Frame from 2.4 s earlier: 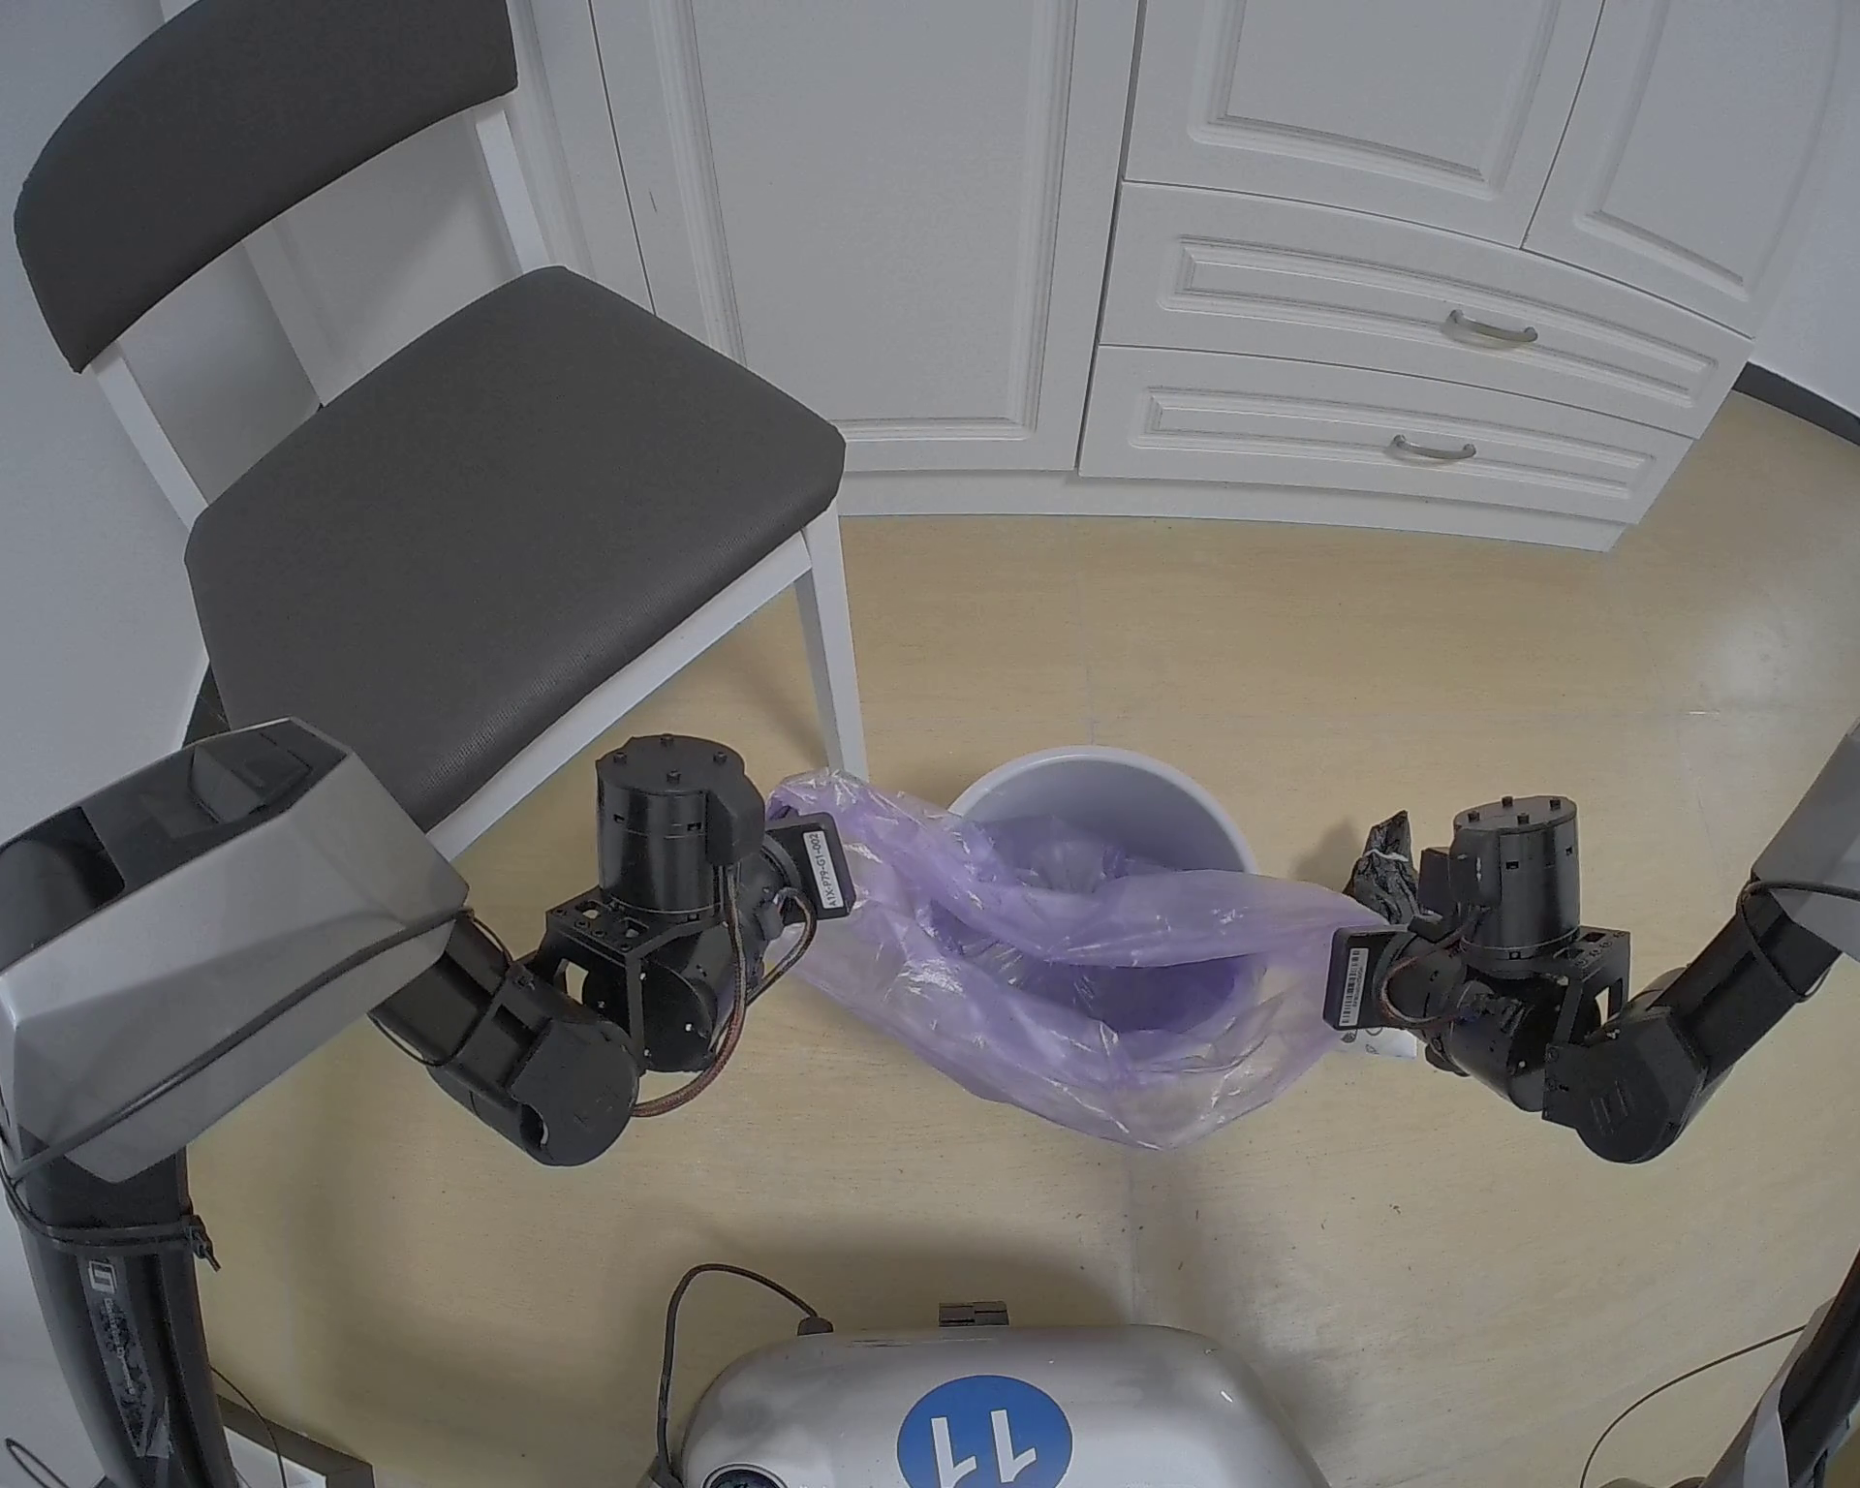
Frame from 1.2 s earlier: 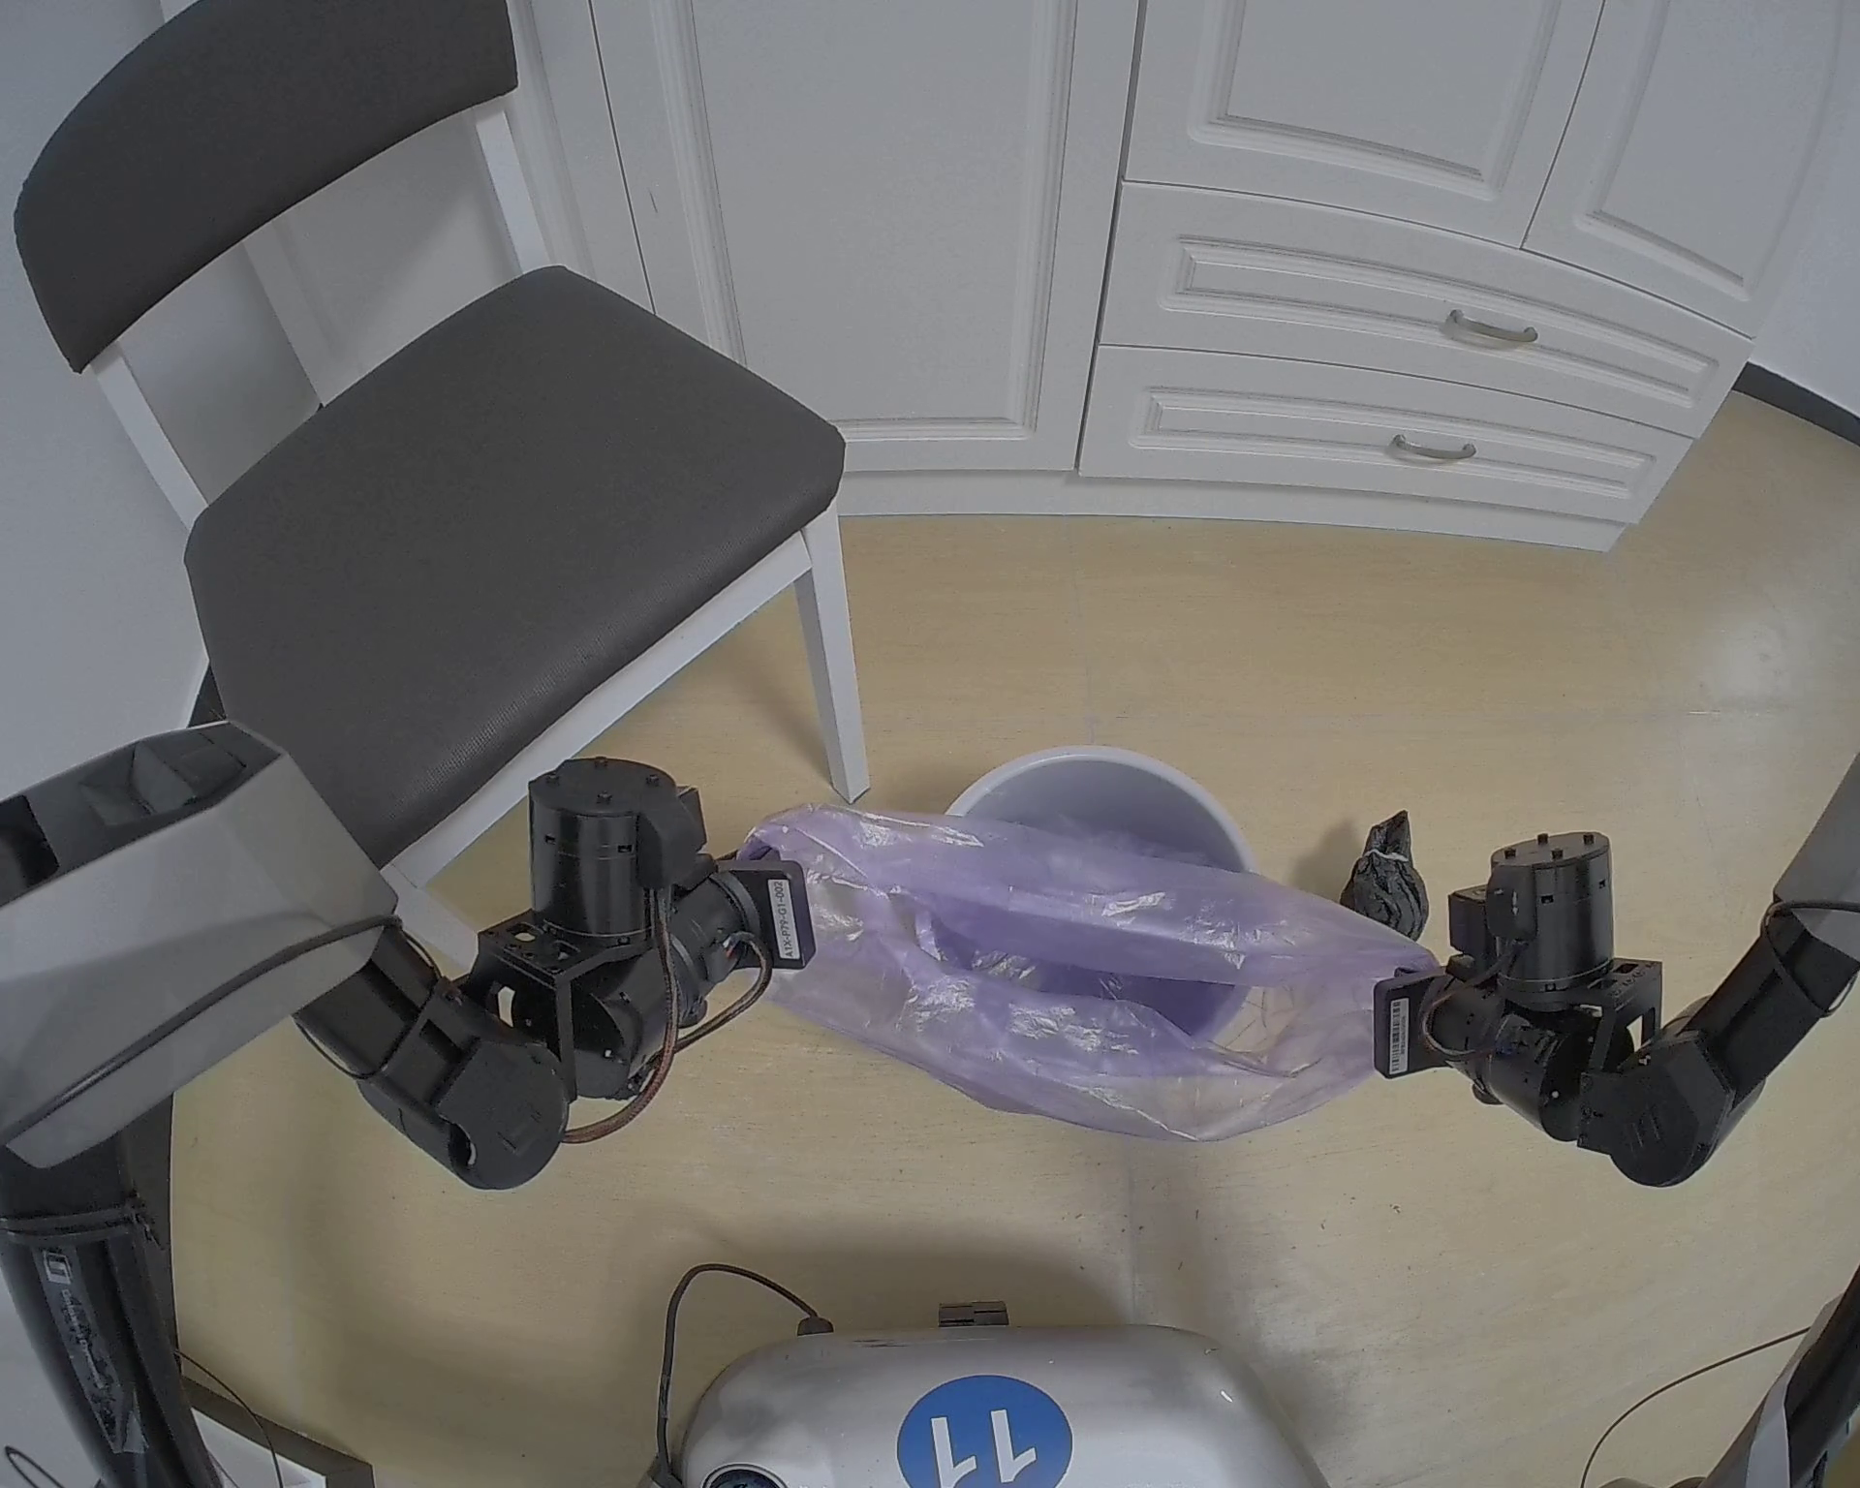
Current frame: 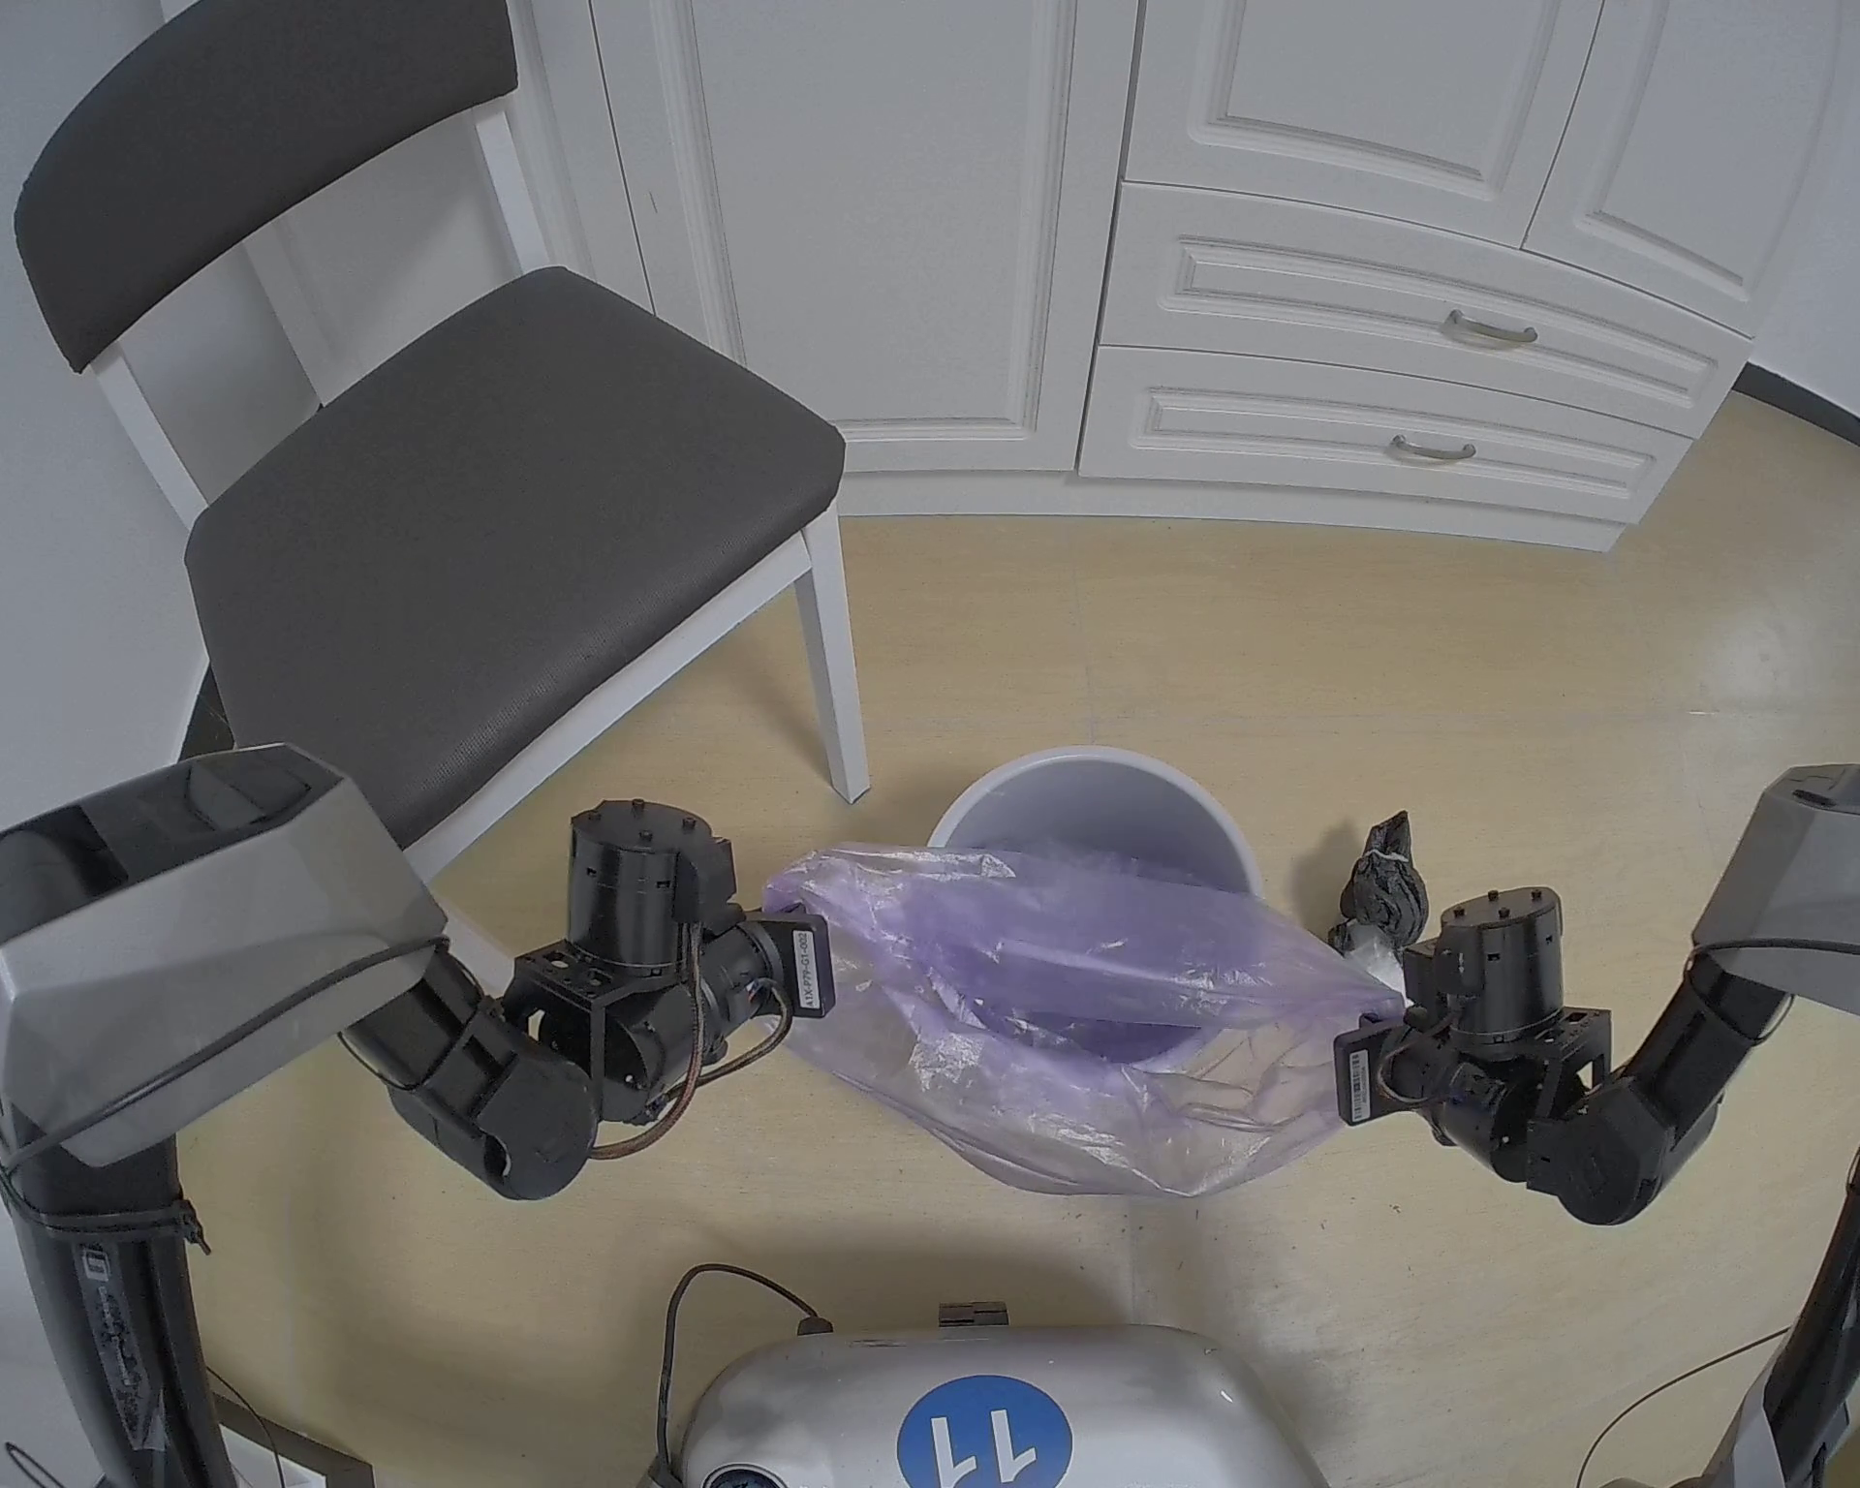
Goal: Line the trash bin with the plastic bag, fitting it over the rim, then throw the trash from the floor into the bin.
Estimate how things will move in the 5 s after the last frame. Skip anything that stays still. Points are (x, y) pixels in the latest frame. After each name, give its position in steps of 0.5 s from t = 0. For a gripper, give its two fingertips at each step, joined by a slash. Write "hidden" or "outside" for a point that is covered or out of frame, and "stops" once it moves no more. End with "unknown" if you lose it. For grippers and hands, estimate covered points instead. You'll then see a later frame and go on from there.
purple plastic bag: (1075, 1011) (1064, 947) (1067, 950) (1067, 959) (1076, 958) (1086, 957) (1096, 956) (1125, 932) (1120, 948) (1106, 974) (1092, 1000)
robot's left gripper: (792, 919)/(800, 919) (795, 819)/(803, 817) (807, 829)/(815, 828) (802, 834)/(809, 832) (821, 775)/(828, 773) (840, 861)/(848, 859) (837, 840)/(844, 838) (875, 832)/(881, 829) (875, 853)/(882, 850) (835, 899)/(842, 898) (831, 912)/(839, 911)
robot's right gripper: (1368, 1022)/(1374, 1020) (1334, 976)/(1341, 975) (1323, 986)/(1330, 985) (1324, 1005)/(1331, 1004) (1363, 959)/(1370, 959) (1360, 998)/(1366, 997) (1364, 999)/(1370, 998) (1399, 950)/(1405, 950) (1393, 961)/(1400, 960) (1365, 1006)/(1371, 1005) (1349, 1019)/(1391, 1011)

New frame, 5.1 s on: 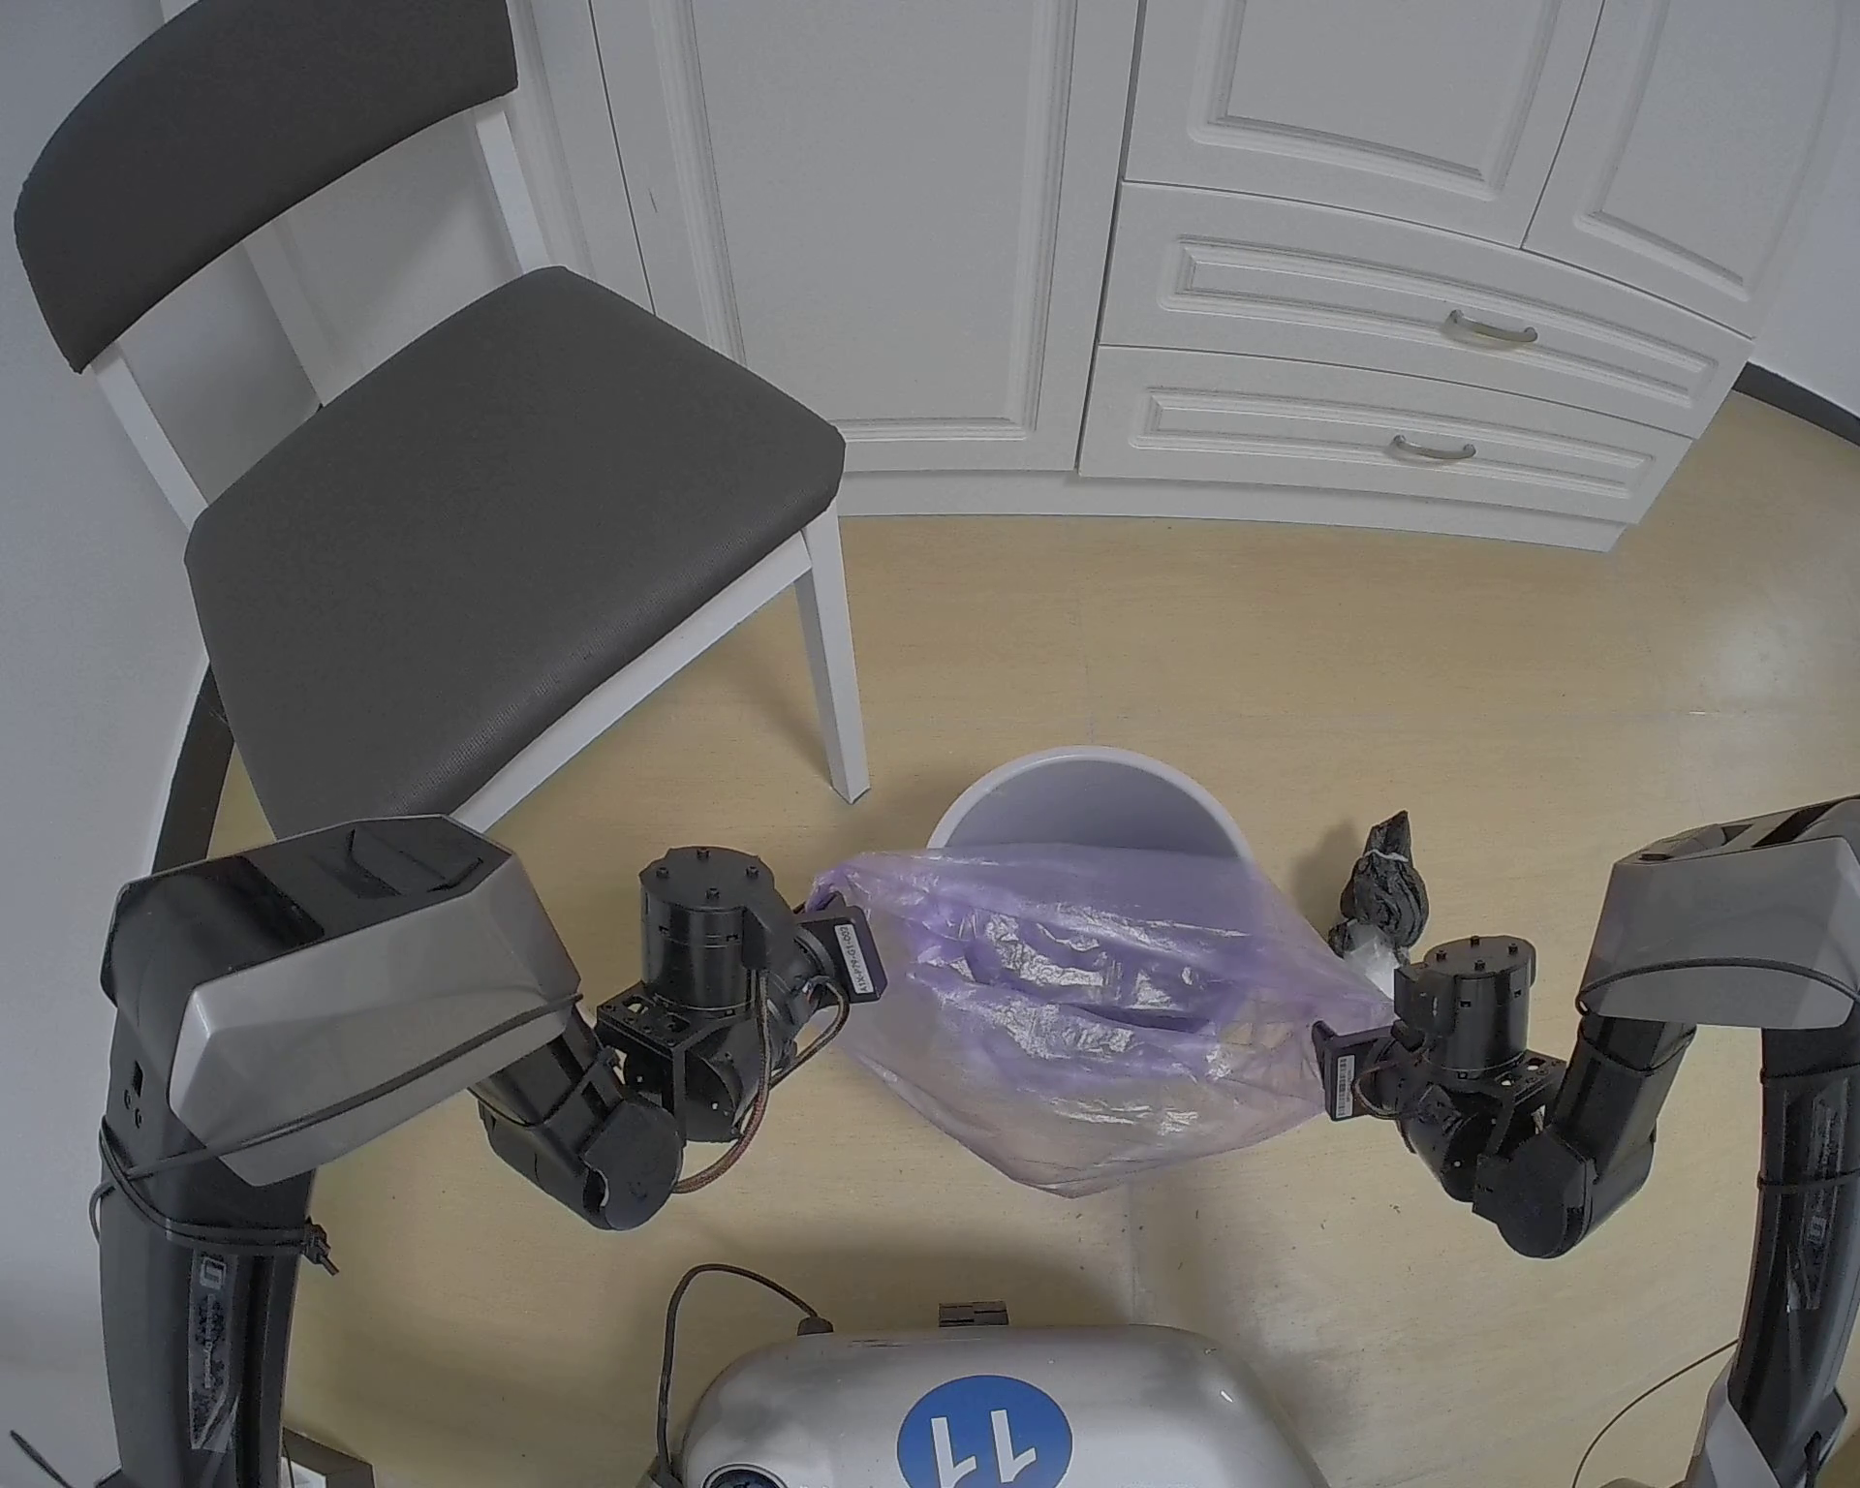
robot's left gripper: (830, 909)/(838, 908) (827, 904)/(835, 902) (824, 905)/(831, 903) (822, 906)/(830, 905) (769, 932)/(909, 928) (741, 920)/(889, 933) (704, 871)/(862, 894) (677, 832)/(840, 858) (672, 825)/(837, 851) (660, 814)/(826, 845) (656, 810)/(821, 840)
robot's right gripper: (1323, 1029)/(1415, 1009) (1310, 1038)/(1425, 1001) (1356, 966)/(1442, 957) (1419, 880)/(1521, 883) (1407, 870)/(1531, 859) (1288, 953)/(1425, 914) (1229, 963)/(1368, 881) (1255, 992)/(1389, 890) (1269, 968)/(1404, 867) (1262, 985)/(1379, 864) (1253, 1006)/(1358, 885)

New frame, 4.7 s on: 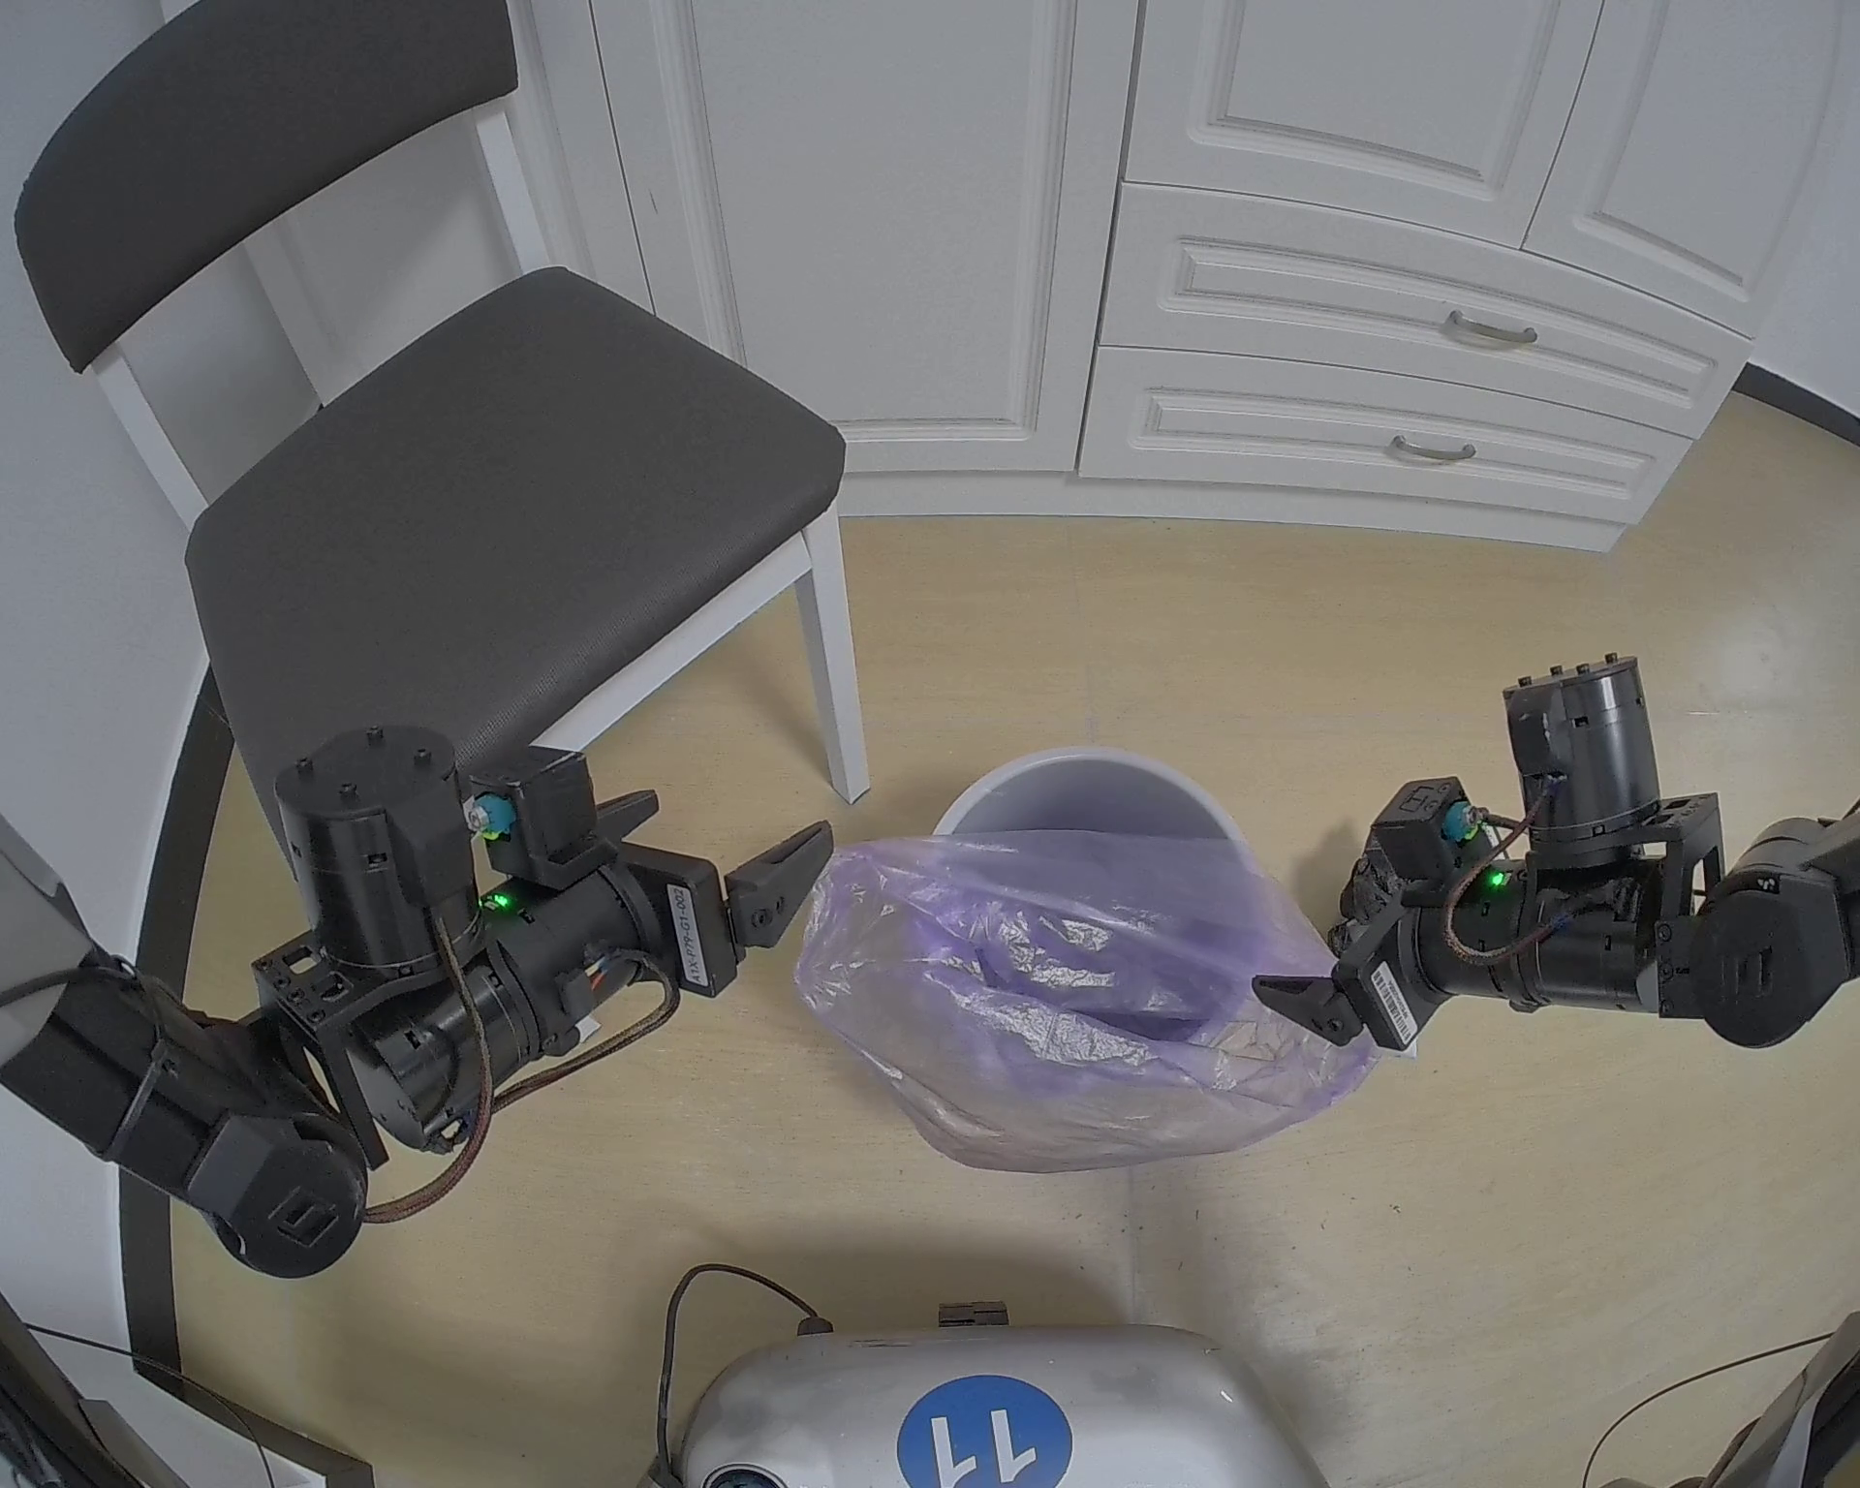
purple plastic bag: (1078, 997) (1078, 997) (1084, 996) (1082, 975) (1071, 913) (1063, 913) (1064, 917) (1078, 927) (1093, 937) (1100, 948) (1106, 955)
robot's left gripper: (657, 813)/(823, 843) (648, 807)/(812, 835) (641, 810)/(803, 836) (631, 808)/(790, 831) (634, 807)/(793, 829) (638, 813)/(796, 835) (639, 814)/(796, 836) (644, 818)/(802, 843) (639, 813)/(798, 837) (699, 844)/(858, 874) (847, 904)/(1004, 965)
robot's right gripper: (1264, 985)/(1372, 860) (1237, 1016)/(1340, 897) (1169, 1015)/(1269, 911) (1173, 881)/(1179, 877) (1138, 735)/(1144, 734) (1100, 686)/(1143, 686) (1078, 747)/(1210, 731) (1112, 862)/(1254, 818) (1031, 1067)/(1171, 1013) (1033, 1118)/(1179, 1055) (1156, 974)/(1299, 941)

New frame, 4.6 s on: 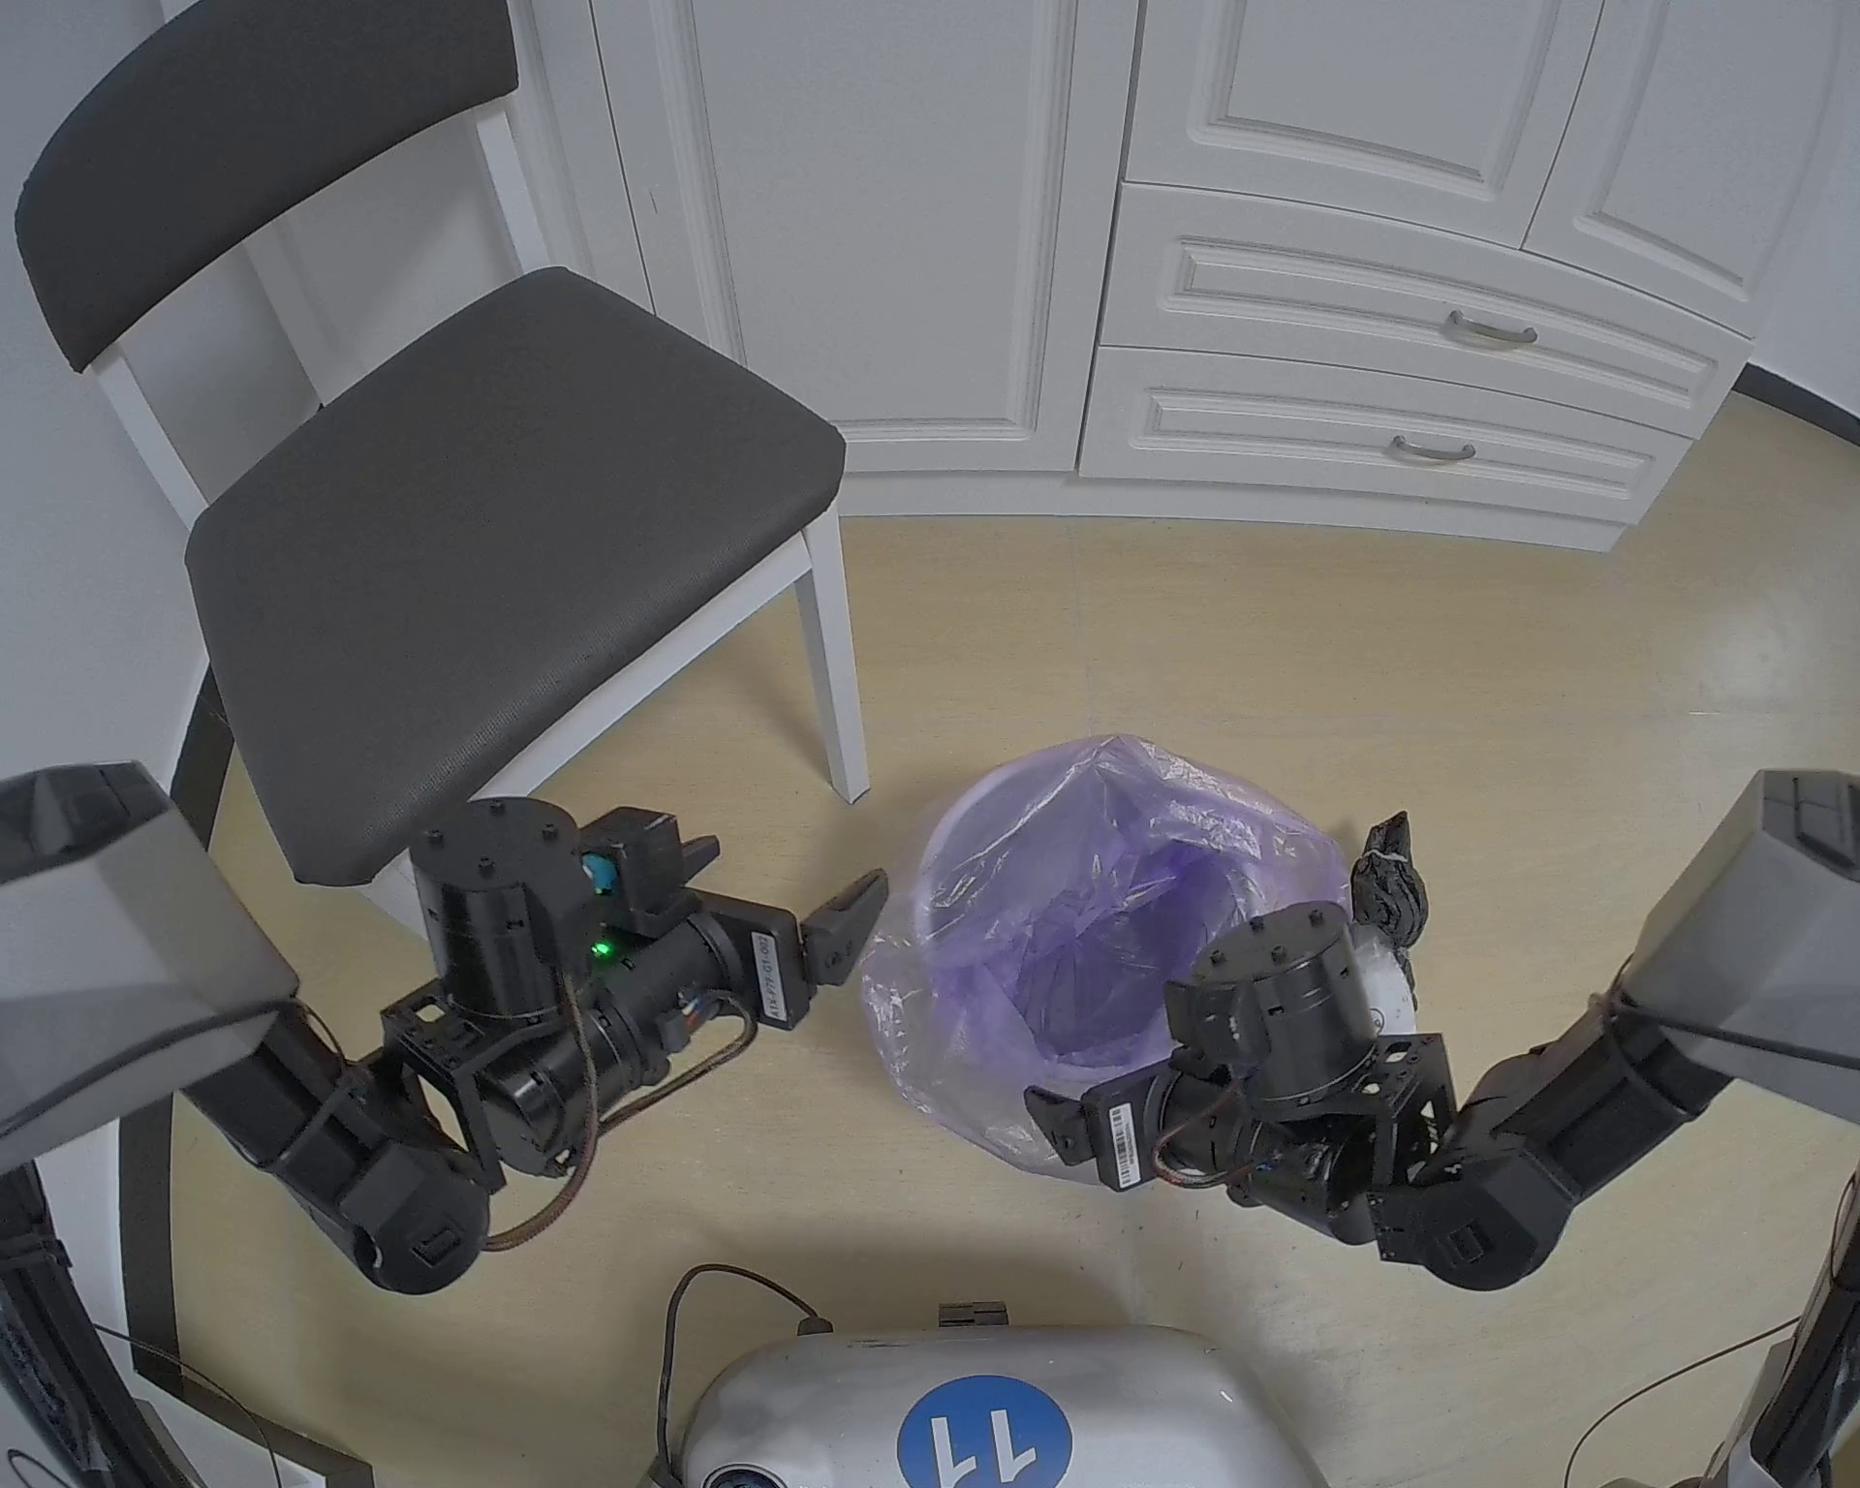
robot's left gripper: (720, 858)/(880, 890) (878, 907)/(1032, 973) (914, 889)/(1055, 962) (783, 786)/(924, 837) (827, 833)/(980, 880) (850, 780)/(1005, 822) (867, 781)/(1008, 817) (804, 762)/(938, 784) (795, 770)/(925, 787) (787, 773)/(914, 788) (764, 738)/(902, 752)
robot's right gripper: (1038, 1095)/(1188, 1038) (1190, 950)/(1329, 920) (1266, 895)/(1391, 879) (1266, 863)/(1386, 857) (1263, 848)/(1382, 849) (1252, 821)/(1370, 830) (1248, 769)/(1358, 799) (1235, 753)/(1342, 791) (1249, 766)/(1354, 803) (1257, 796)/(1355, 840) (1283, 794)/(1393, 827)

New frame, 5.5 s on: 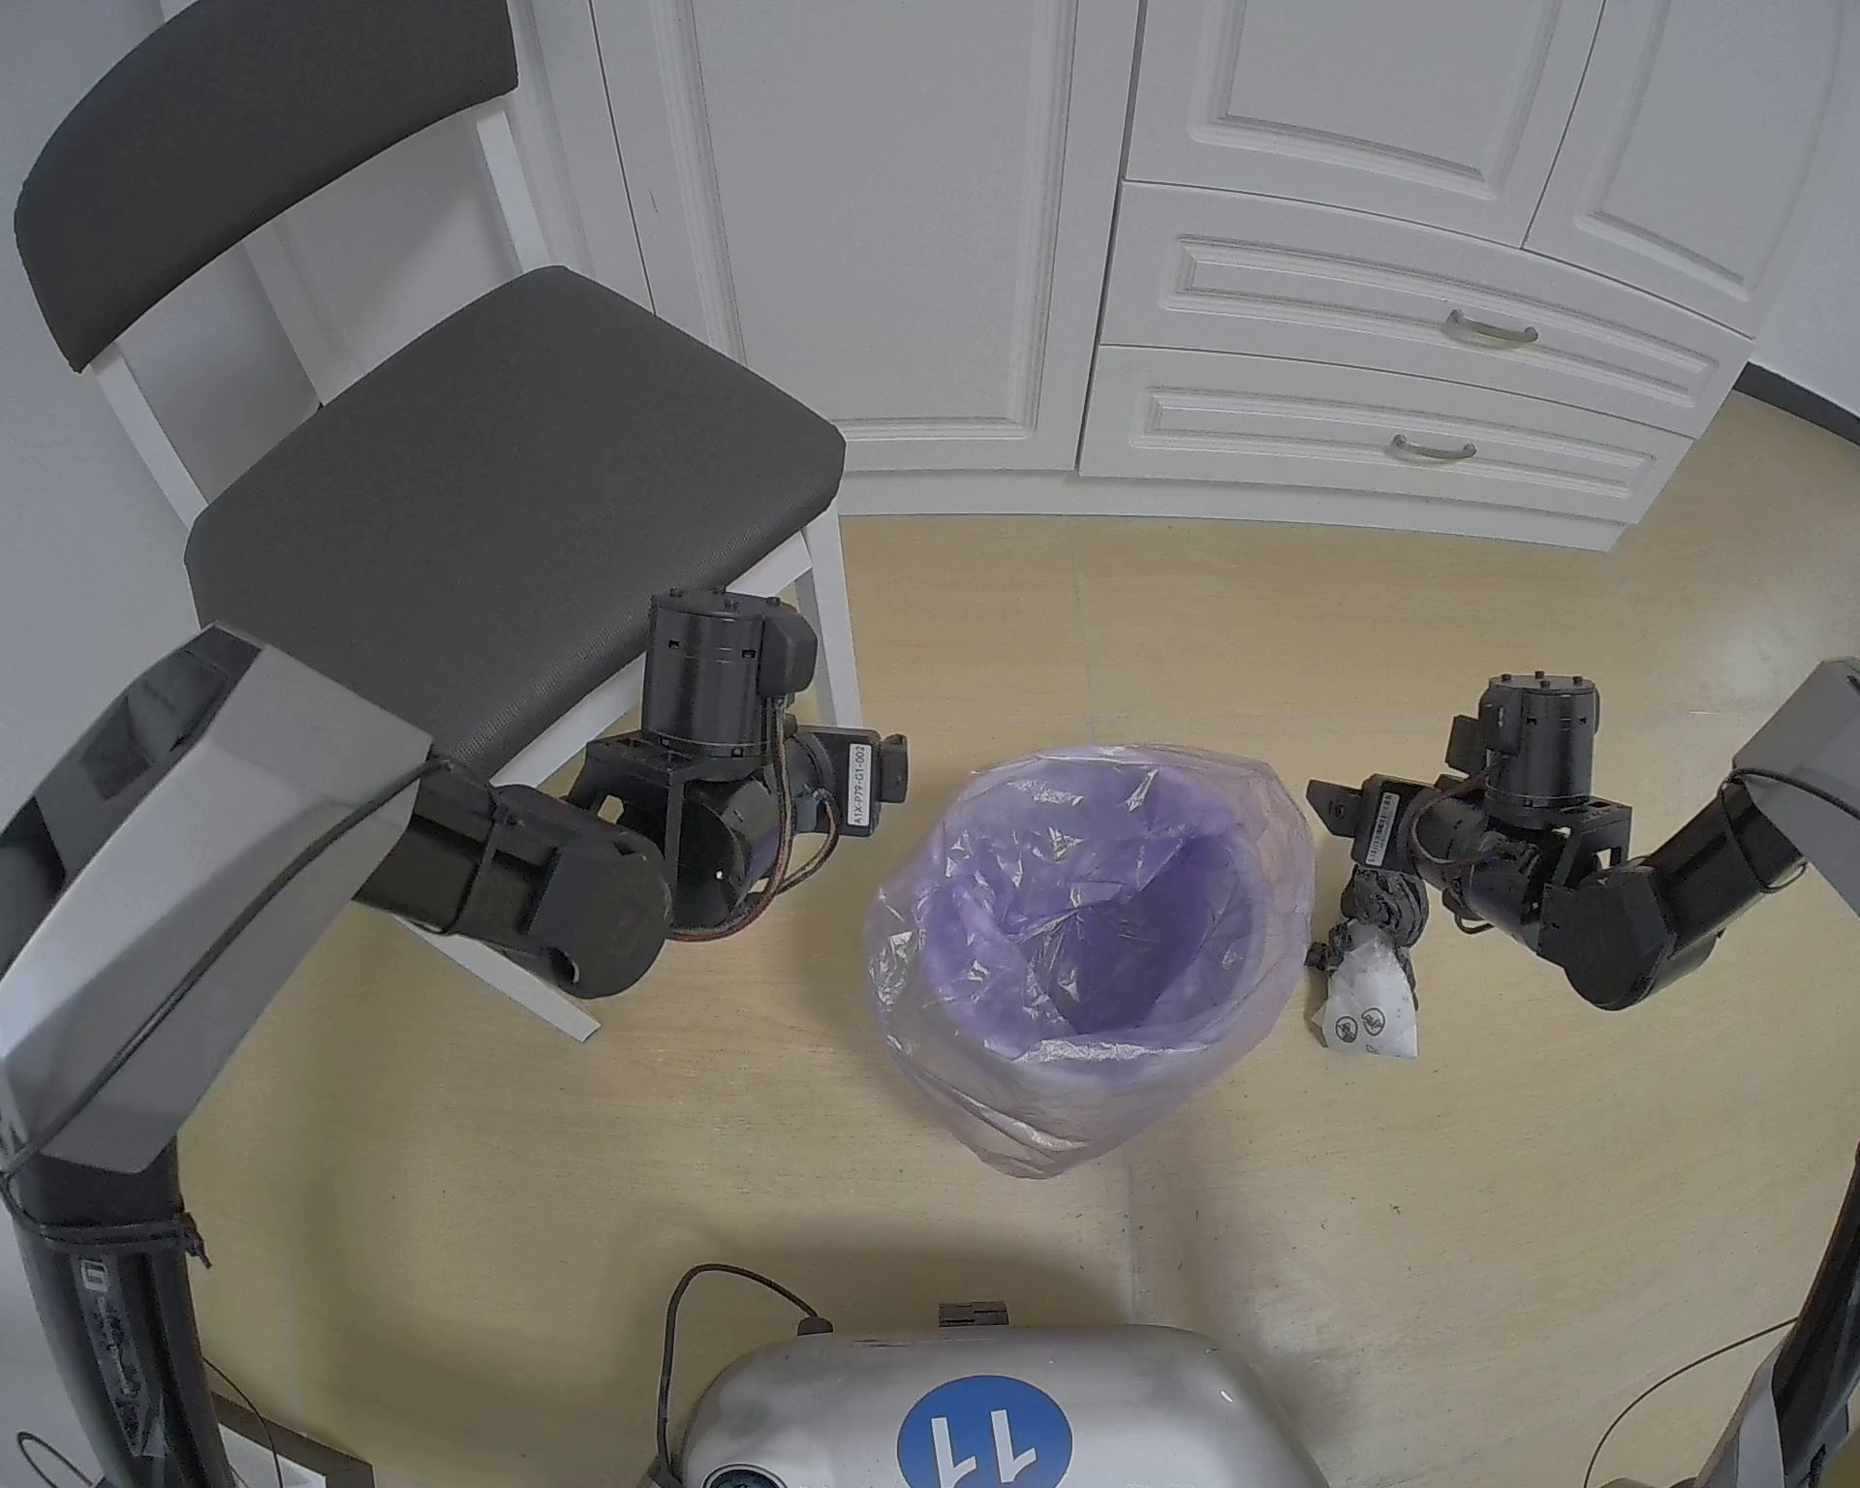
robot's left gripper: (741, 741)/(896, 753) (716, 783)/(888, 793) (692, 785)/(862, 791) (695, 797)/(864, 806) (734, 839)/(903, 856) (797, 903)/(960, 927) (871, 921)/(1026, 963) (860, 941)/(1003, 989) (783, 945)/(930, 983) (736, 961)/(878, 989) (750, 952)/(889, 961)
robot's right gripper: (1320, 792)/(1436, 811) (1313, 842)/(1440, 836) (1244, 898)/(1377, 876) (1136, 1013)/(1270, 982) (1088, 1131)/(1221, 1074) (1074, 1147)/(1200, 1102) (1074, 1136)/(1206, 1086) (1087, 1136)/(1221, 1080) (1118, 1116)/(1249, 1062) (1148, 1083)/(1278, 1036) (1161, 1064)/(1290, 1021)

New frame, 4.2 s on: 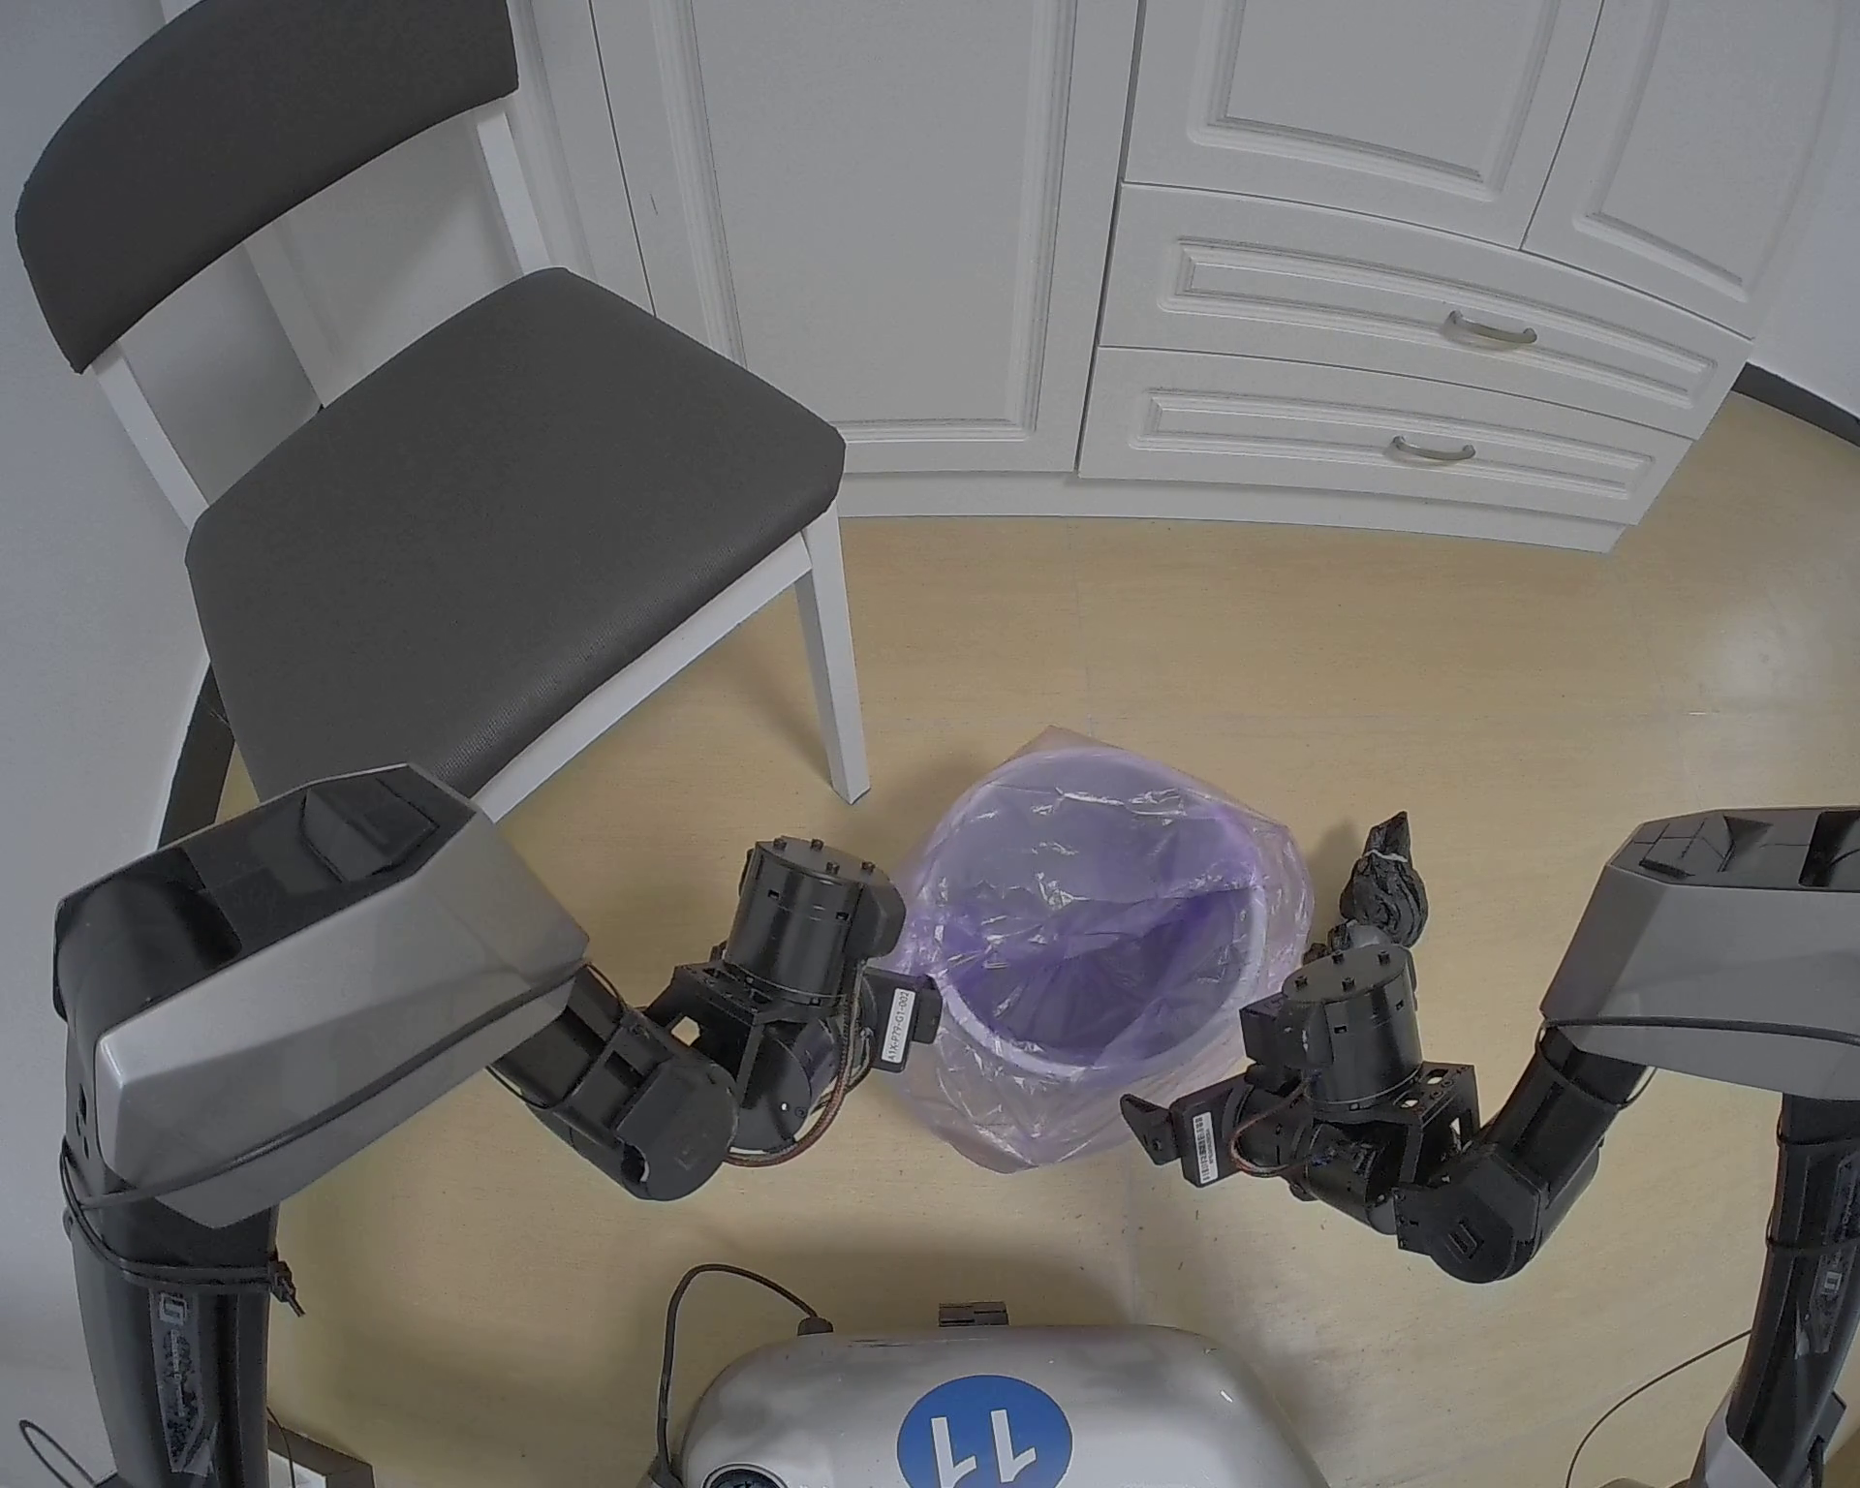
robot's left gripper: (772, 956)/(919, 989) (747, 959)/(887, 977) (741, 949)/(883, 960) (734, 935)/(886, 950) (782, 909)/(943, 930) (838, 887)/(1000, 917) (875, 877)/(1028, 903) (847, 826)/(994, 835) (820, 806)/(963, 805) (827, 829)/(978, 836) (870, 928)/(1020, 968)
robot's right gripper: (1133, 1102)/(1263, 1051) (1152, 1074)/(1282, 1028) (1165, 1053)/(1295, 1011) (1194, 1015)/(1325, 978) (1212, 988)/(1343, 953) (1224, 973)/(1354, 939) (1231, 965)/(1361, 932) (1236, 946)/(1365, 917) (1214, 907)/(1342, 891) (1177, 822)/(1300, 842) (1181, 729)/(1286, 789)

